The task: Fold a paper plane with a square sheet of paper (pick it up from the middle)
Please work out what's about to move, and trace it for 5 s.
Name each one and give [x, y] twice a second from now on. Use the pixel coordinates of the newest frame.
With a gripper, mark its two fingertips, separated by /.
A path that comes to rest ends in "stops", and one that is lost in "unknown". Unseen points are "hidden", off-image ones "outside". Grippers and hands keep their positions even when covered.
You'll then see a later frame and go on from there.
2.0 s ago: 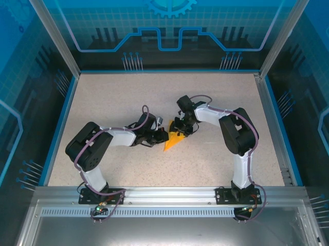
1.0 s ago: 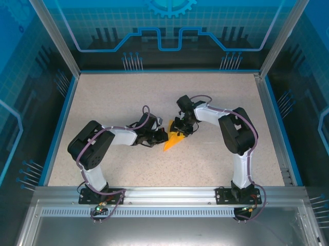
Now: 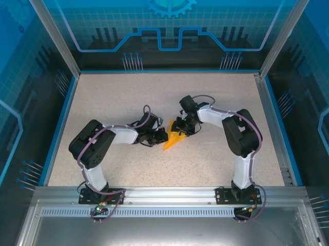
robot's right gripper: [173, 132]/[180, 135] [172, 128]/[174, 129] [173, 134]/[174, 134] [174, 131]/[175, 132] [170, 135]/[171, 135] [178, 129]/[178, 129] [174, 130]/[174, 130] [186, 117]/[187, 118] [172, 127]/[173, 127] [177, 126]/[178, 126] [185, 117]/[185, 117]

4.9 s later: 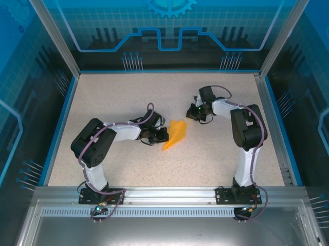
robot's left gripper: [167, 140]/[167, 140] [167, 140]/[167, 140] [167, 141]/[168, 141] [169, 136]/[170, 136] [167, 144]/[168, 143] [167, 144]/[168, 144] [166, 146]/[167, 146] [166, 147]/[166, 147] [164, 149]/[164, 149] [161, 153]/[161, 153] [164, 145]/[164, 145]
robot's right gripper: [187, 117]/[187, 117] [170, 131]/[170, 131] [171, 137]/[171, 137] stops

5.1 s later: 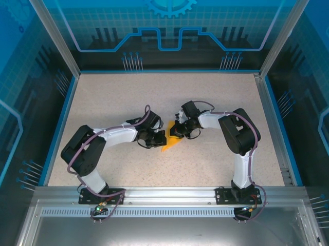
robot's left gripper: [165, 145]/[165, 145] [164, 147]/[164, 147] [164, 147]/[164, 147] [164, 147]/[164, 147] [165, 147]/[165, 147] [165, 147]/[165, 147] [165, 147]/[165, 147] [165, 147]/[165, 147] [165, 147]/[165, 147] [165, 133]/[173, 131] [150, 134]/[161, 128]
robot's right gripper: [170, 137]/[170, 137] [170, 136]/[170, 136] [167, 142]/[167, 142] [168, 143]/[168, 143] [173, 137]/[173, 137] [183, 123]/[183, 123] [168, 137]/[168, 137] [170, 136]/[170, 136] [184, 117]/[185, 117] [176, 129]/[181, 131] [173, 131]/[177, 134]

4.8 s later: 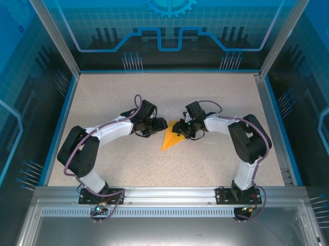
orange folded paper: [173, 133] [173, 133] [172, 129] [171, 112] [169, 109] [169, 112] [158, 109] [154, 116] [155, 126] stops
robot's left gripper: [155, 132]/[165, 128] [146, 133]/[158, 126] [147, 132]/[159, 123] [160, 125]/[167, 116] [166, 117]/[168, 113] [165, 117]/[166, 117] [157, 113]/[157, 113] [146, 121]/[147, 122] [153, 125]/[162, 126] [127, 125]/[141, 118] [115, 133]/[129, 122]
robot's right gripper: [173, 132]/[178, 135] [171, 131]/[175, 134] [170, 130]/[170, 130] [169, 111]/[169, 111] [167, 107]/[167, 108] [171, 108]/[173, 111] [185, 105]/[195, 110] [192, 112]/[205, 118] [193, 114]/[206, 120] [159, 123]/[171, 125] [145, 134]/[154, 135]

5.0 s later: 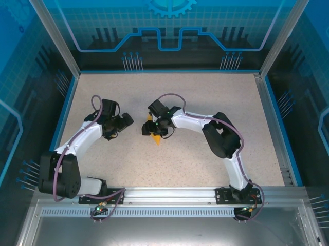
orange folded paper: [155, 126] [159, 127] [166, 128] [169, 129] stops
robot's left gripper: [115, 133]/[129, 122] [117, 131]/[131, 121] [124, 129]/[137, 119] [139, 129]/[150, 120] [150, 134]/[160, 127] [158, 135]/[165, 129] [159, 135]/[167, 129] stops
robot's right gripper: [145, 134]/[154, 135] [157, 141]/[165, 138] [167, 129]/[175, 128] [166, 131]/[174, 132] [170, 130]/[176, 133] [172, 130]/[176, 133] [174, 131]/[176, 133] stops

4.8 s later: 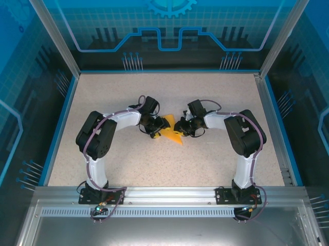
robot's right gripper: [174, 132]/[176, 133] [174, 132]/[177, 133] [174, 132]/[177, 133] [175, 132]/[177, 133] [175, 132]/[177, 133] [176, 132]/[177, 133] [173, 130]/[177, 132] [178, 123]/[188, 122] [170, 141]/[178, 132] [166, 141]/[171, 133] [167, 136]/[168, 133]

